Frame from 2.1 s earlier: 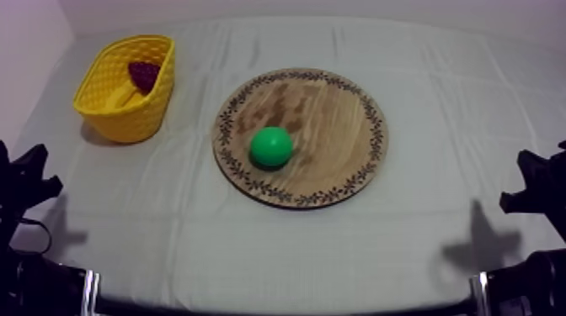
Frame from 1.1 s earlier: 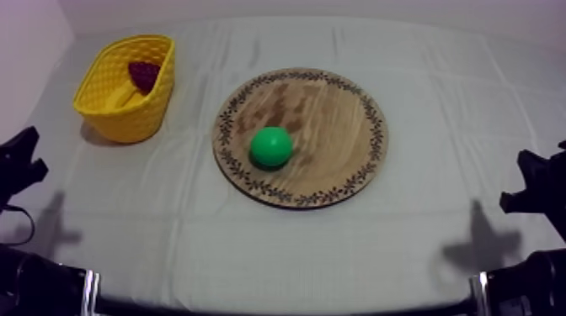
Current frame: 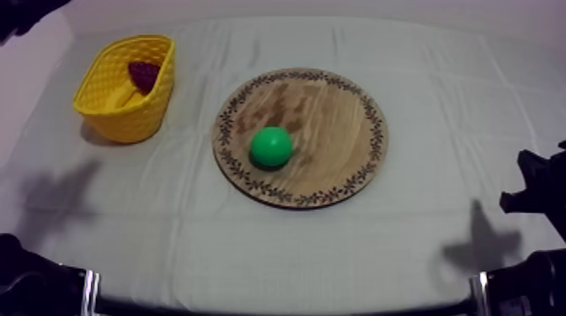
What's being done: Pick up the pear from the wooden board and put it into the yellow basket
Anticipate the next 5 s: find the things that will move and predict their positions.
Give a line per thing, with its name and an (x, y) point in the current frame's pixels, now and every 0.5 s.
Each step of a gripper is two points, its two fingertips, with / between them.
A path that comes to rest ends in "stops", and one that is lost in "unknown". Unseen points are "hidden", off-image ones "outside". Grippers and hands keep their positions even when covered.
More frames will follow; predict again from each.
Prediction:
robot's left gripper: (69, 2)/(69, 2) outside (219, 17)/(219, 17) (254, 68)/(254, 68) (259, 75)/(261, 76) (230, 65)/(276, 96) (223, 86)/(276, 119) (232, 110)/(284, 139) (244, 122)/(294, 151) (251, 129)/(296, 155) (252, 134)/(293, 159)

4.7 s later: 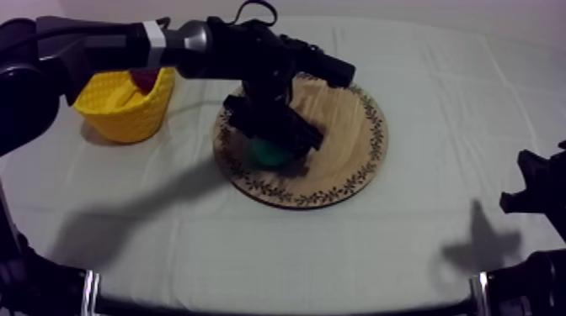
green pear: (271, 147) (270, 147) (264, 135) (186, 96) (123, 64) (113, 60) (110, 61) (122, 82) (130, 98) stops
robot's left gripper: (252, 132)/(295, 157) (255, 136)/(291, 157) (252, 125)/(285, 143) (193, 95)/(227, 113) (114, 49)/(149, 59) (101, 51)/(134, 53) (105, 68)/(137, 69) (101, 65)/(137, 65) (89, 57)/(138, 55) (53, 24)/(98, 13) (21, 41)/(38, 36)

